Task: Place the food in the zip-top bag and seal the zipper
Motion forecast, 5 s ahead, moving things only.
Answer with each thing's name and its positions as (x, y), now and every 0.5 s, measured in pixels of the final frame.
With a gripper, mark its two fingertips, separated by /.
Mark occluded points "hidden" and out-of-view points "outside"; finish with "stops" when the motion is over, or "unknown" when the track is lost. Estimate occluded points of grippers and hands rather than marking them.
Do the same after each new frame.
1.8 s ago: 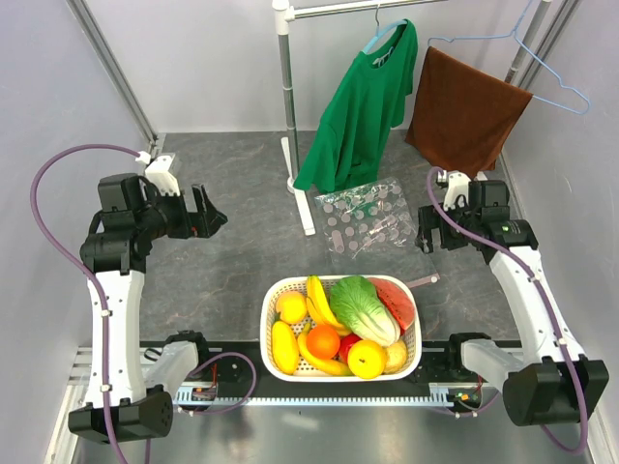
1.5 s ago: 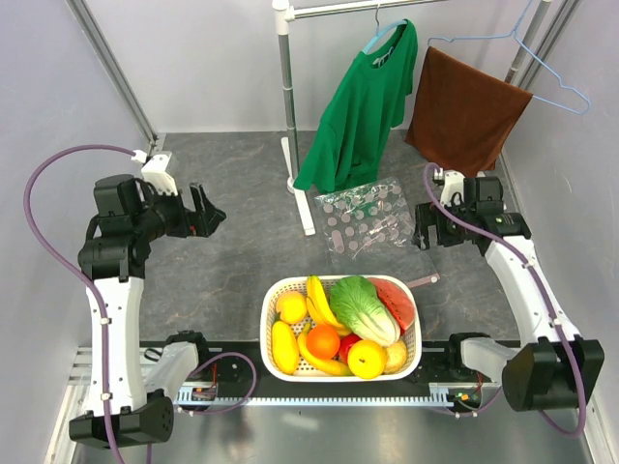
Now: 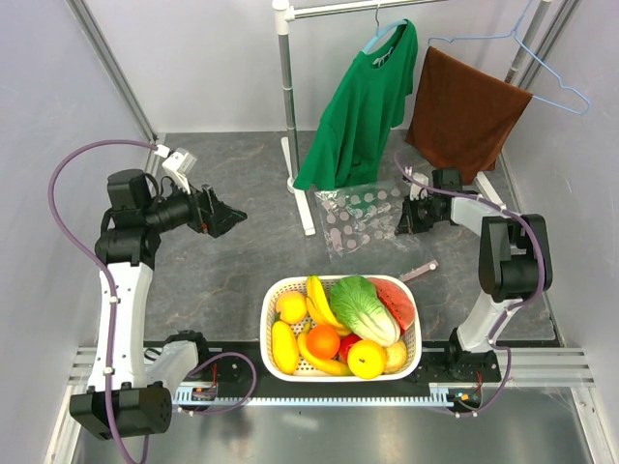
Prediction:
clear dotted zip-top bag: (371, 237) (393, 223) (414, 207) (420, 205) (417, 213) (417, 213) (419, 210) (427, 201) (426, 201) (404, 216) (395, 220)
left gripper: (247, 216)/(238, 220) (248, 218)/(240, 222) (249, 218)/(241, 224) (250, 220)/(241, 226) (248, 219)/(239, 224) (246, 215)/(238, 220) (246, 214)/(238, 219) (246, 209)/(237, 215) (269, 208)/(260, 215) (337, 226)/(329, 230) (352, 218)/(347, 223)
right gripper: (395, 234)/(399, 233) (415, 223)/(420, 224) (435, 215)/(439, 218) (441, 211)/(450, 218) (418, 226)/(433, 235) (388, 238)/(403, 250) (383, 234)/(393, 244) (400, 215)/(404, 219) (404, 197)/(408, 200) (380, 212)/(384, 215) (368, 217)/(372, 220)

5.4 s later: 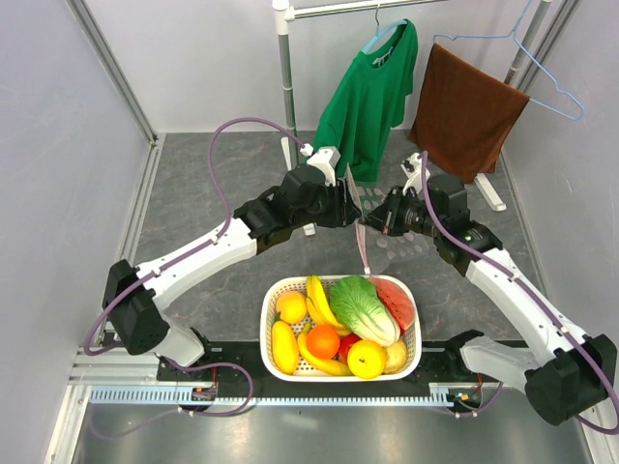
clear dotted zip-top bag: (390, 223) (380, 219) (377, 225) (387, 239) (391, 245) (388, 245) (387, 245) (386, 245) (387, 245) (391, 249) (395, 256)
round yellow apple: (367, 359) (367, 359) (367, 359) (367, 359) (367, 359) (367, 359) (367, 359) (367, 359) hidden (387, 234) (376, 246)
left gripper: (362, 212)/(359, 217) (338, 214)/(334, 219) (332, 227)/(328, 231) (341, 241)/(341, 253) (345, 273)/(339, 297) (374, 351)/(340, 365) (383, 356)/(349, 365) (382, 354)/(350, 361) (382, 318)/(358, 330) (384, 223)/(384, 247) (373, 233)/(378, 255)
right gripper: (361, 219)/(365, 223) (374, 217)/(378, 221) (397, 215)/(401, 219) (399, 227)/(402, 230) (395, 244)/(399, 247) (395, 247)/(398, 250) (393, 249)/(397, 252) (392, 249)/(396, 252) (392, 249)/(396, 252) (392, 247)/(396, 250) (392, 240)/(396, 243)

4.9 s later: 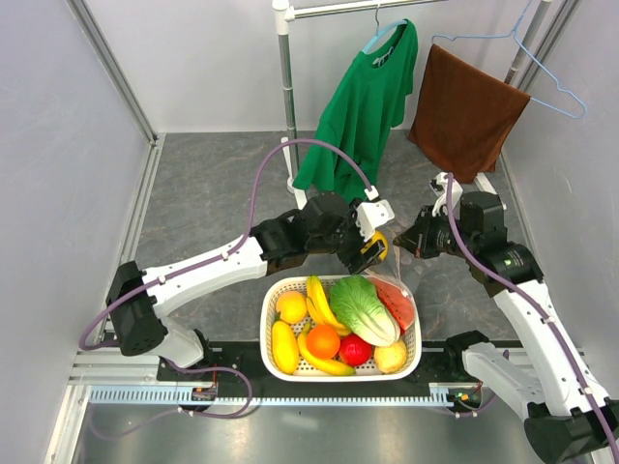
round yellow apple: (372, 246) (395, 245) (406, 261) (405, 265) (402, 264) (393, 260) (396, 256) (407, 251) stops
left gripper: (373, 234)/(378, 256) (372, 230)/(377, 250) (377, 231)/(371, 259) (379, 238)/(374, 253) (383, 243)/(380, 252) (385, 241)/(382, 249) (387, 241)/(384, 248) (389, 242)/(386, 248) (384, 238)/(381, 245) stops
right gripper: (393, 241)/(397, 244) (391, 238)/(395, 241) (388, 242)/(392, 245) (390, 249)/(394, 252) (392, 251)/(396, 254) (397, 251)/(404, 257) (399, 247)/(406, 253) (399, 241)/(404, 246) (395, 239)/(402, 245) (395, 241)/(408, 252) (396, 242)/(401, 245)

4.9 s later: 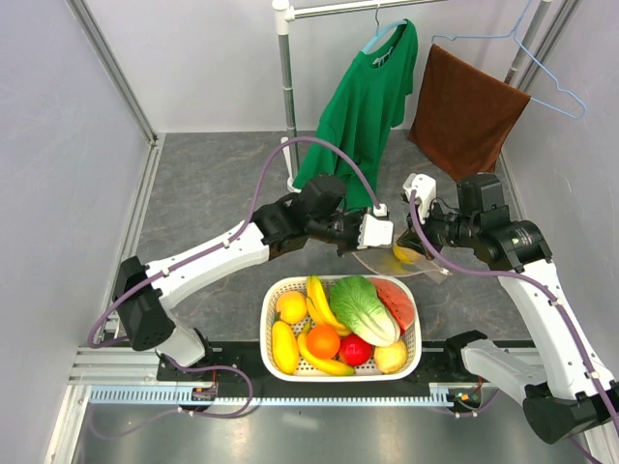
green lettuce head: (364, 309) (364, 309) (364, 309) (364, 311) (363, 314) (361, 316) (368, 307) (359, 266) (343, 269) (349, 279) (359, 275)
left gripper: (382, 234)/(379, 243) (380, 282)/(355, 302) (379, 304)/(343, 329) (377, 305)/(344, 328) (372, 309)/(348, 325) (364, 311)/(345, 323) (364, 299)/(348, 310) (362, 255)/(345, 261) (350, 251)/(342, 254) (356, 259)/(348, 259) (366, 250)/(355, 254)
right gripper: (397, 241)/(401, 245) (395, 246)/(399, 249) (394, 248)/(398, 251) (393, 249)/(397, 252) (393, 249)/(397, 252) (392, 249)/(396, 252) (391, 249)/(395, 251) (396, 249)/(400, 252) (391, 247)/(395, 250) (387, 249)/(391, 252) (384, 249)/(388, 252)

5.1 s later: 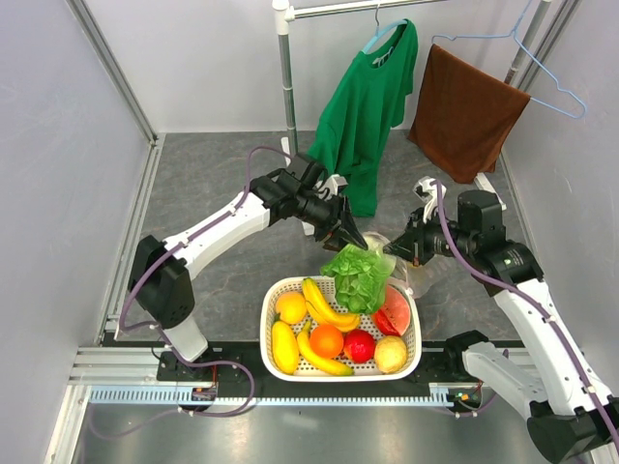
clear dotted zip-top bag: (404, 264) (405, 265) (404, 267) (398, 266) (398, 265) (398, 265) (398, 263) (396, 266) (390, 265) (388, 264) (379, 242)
round yellow apple: (411, 253) (414, 256) (416, 258) (414, 255) (414, 254) (412, 254) (410, 253) (408, 252) (402, 252) (397, 250) (396, 233)
green lettuce head: (361, 274) (356, 280) (353, 289) (359, 303) (358, 303) (359, 303) (361, 303) (360, 289) (365, 287) (361, 280) (360, 262)
left gripper: (368, 247)/(356, 252) (362, 254)/(349, 260) (358, 257)/(342, 267) (355, 243)/(336, 267) (347, 254)/(336, 253) (356, 313)/(337, 307) (353, 321)/(339, 311) (354, 299)/(343, 293) (359, 287)/(348, 283) (354, 275)/(344, 274) (355, 264)/(345, 266)
right gripper: (383, 248)/(387, 251) (380, 252)/(384, 255) (377, 255)/(381, 258) (376, 255)/(380, 258) (375, 257)/(379, 260) (373, 259)/(377, 262) (373, 260)/(377, 263) (374, 258)/(378, 261) (377, 263)/(381, 266) (377, 259)/(381, 262) (372, 257)/(376, 260)

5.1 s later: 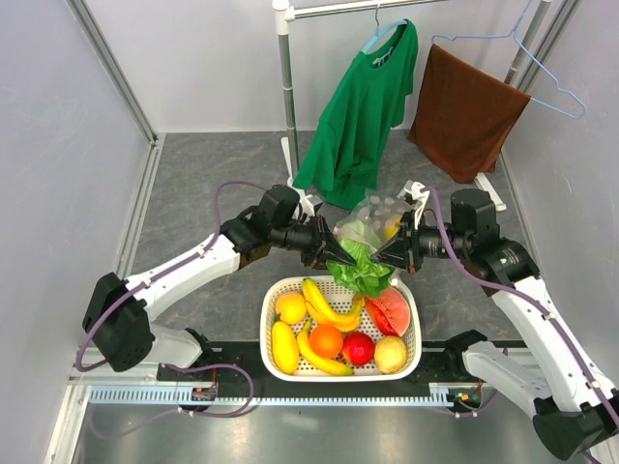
clear dotted zip-top bag: (376, 235) (376, 238) (379, 245) (378, 243) (375, 242) (379, 246) (377, 246) (376, 247) (375, 249) (380, 253) (385, 257)
round yellow apple: (397, 228) (401, 248) (404, 266) (401, 260) (398, 256) (400, 266) (407, 264) hidden hidden hidden (407, 273)
green lettuce head: (360, 257) (357, 250) (351, 250) (345, 258) (347, 268) (353, 269) (352, 264) (357, 264) (362, 264) (360, 261) (359, 259)
left gripper: (356, 262)/(345, 264) (356, 256)/(346, 258) (348, 251)/(339, 252) (337, 254)/(329, 256) (338, 261)/(330, 262) (344, 260)/(336, 262) (345, 251)/(338, 254) (351, 252)/(342, 255) (356, 253)/(346, 256) (336, 243)/(325, 253) (313, 234)/(302, 251)
right gripper: (370, 257)/(374, 260) (359, 257)/(363, 260) (357, 258)/(361, 261) (359, 252)/(362, 255) (362, 253)/(366, 256) (363, 262)/(367, 265) (352, 263)/(357, 266) (356, 266)/(365, 271) (360, 268)/(373, 275) (364, 253)/(368, 256) (366, 246)/(369, 249)

